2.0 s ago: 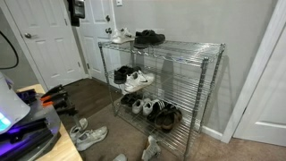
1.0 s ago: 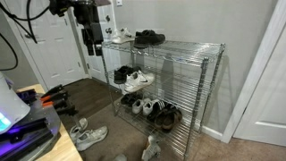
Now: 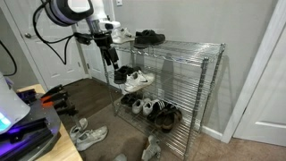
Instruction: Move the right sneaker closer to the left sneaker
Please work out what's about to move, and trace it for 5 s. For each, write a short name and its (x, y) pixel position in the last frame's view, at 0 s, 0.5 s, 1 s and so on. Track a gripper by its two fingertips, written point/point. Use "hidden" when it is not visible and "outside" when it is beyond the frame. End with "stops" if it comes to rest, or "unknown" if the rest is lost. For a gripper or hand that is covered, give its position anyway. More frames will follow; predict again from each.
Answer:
gripper: (116, 69)/(110, 66) (113, 77)/(107, 72) (113, 77)/(107, 73) (114, 78)/(108, 74) (119, 79)/(115, 74) (129, 78)/(126, 72) (137, 75)/(134, 70) (139, 81)/(136, 76) (139, 82)/(135, 78) (135, 85)/(132, 82) (134, 86)/(132, 85)

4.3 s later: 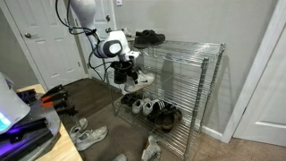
white sneaker with black swoosh: (139, 81) (139, 82) (137, 83) (126, 83) (115, 82) (110, 71) (105, 58) (104, 44) (104, 38) (101, 37) (97, 35)
gripper: (137, 84)/(132, 80) (134, 85)/(132, 84) (130, 87)/(129, 87) (122, 83)/(121, 83) (114, 81)/(113, 81) (106, 67)/(106, 67) (102, 52)/(102, 53) (98, 37)/(98, 38) (99, 33)/(99, 33) (100, 34)/(100, 34) (92, 33)/(92, 33)

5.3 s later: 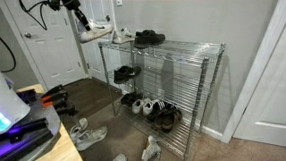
white sneaker with black swoosh: (94, 32) (110, 28) (105, 30) (107, 29) (112, 23) (120, 26) (120, 32) (121, 37) stops
gripper: (89, 30)/(89, 30) (101, 26)/(101, 26) (100, 27)/(100, 26) (100, 26)/(100, 26) (108, 18)/(108, 18) (117, 23)/(117, 22) (119, 29)/(119, 29) (119, 31)/(118, 30) (119, 31)/(117, 28) (116, 25)/(112, 22) (111, 20)/(108, 18)

